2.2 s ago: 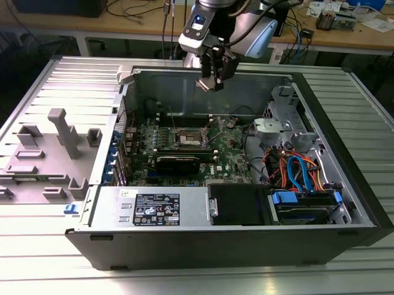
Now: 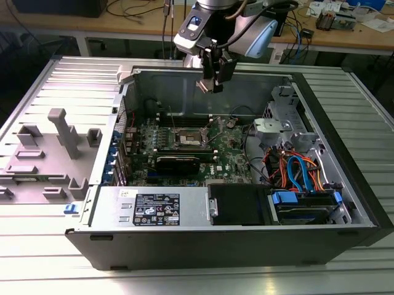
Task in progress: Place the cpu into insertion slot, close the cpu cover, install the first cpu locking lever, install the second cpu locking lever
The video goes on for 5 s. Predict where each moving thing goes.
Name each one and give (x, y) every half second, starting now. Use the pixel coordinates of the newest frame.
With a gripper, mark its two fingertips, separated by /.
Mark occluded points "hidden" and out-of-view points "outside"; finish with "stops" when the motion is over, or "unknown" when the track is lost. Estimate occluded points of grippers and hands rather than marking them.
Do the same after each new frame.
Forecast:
silver square CPU: (207, 84) (207, 85) (207, 87) (207, 88) (206, 90) (205, 92) (205, 95) (205, 98) (204, 101) (203, 105) (203, 107)
gripper: (216, 91)/(208, 80) (216, 92)/(209, 81) (215, 94)/(210, 82) (213, 95)/(209, 84) (212, 97)/(209, 85) (210, 99)/(207, 87) (209, 103)/(207, 91) (208, 106)/(207, 94) (206, 109)/(205, 97) (206, 113)/(205, 101) (207, 114)/(206, 102)

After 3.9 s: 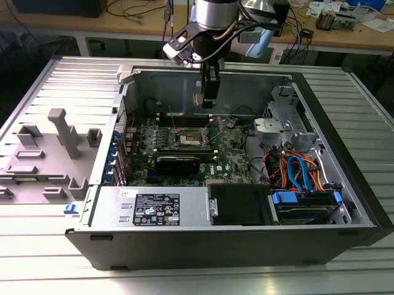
silver square CPU: (204, 100) (203, 105) (203, 107) (204, 107) (204, 107) (204, 107) (202, 109) (201, 110) (199, 112) (196, 114) (194, 115)
gripper: (206, 107)/(205, 96) (206, 112)/(205, 101) (207, 114)/(206, 102) (207, 114)/(206, 102) (207, 114)/(206, 102) (207, 114)/(206, 102) (205, 114)/(204, 103) (204, 117)/(203, 105) (203, 119)/(202, 108) (199, 121)/(198, 109) (198, 122)/(197, 110)

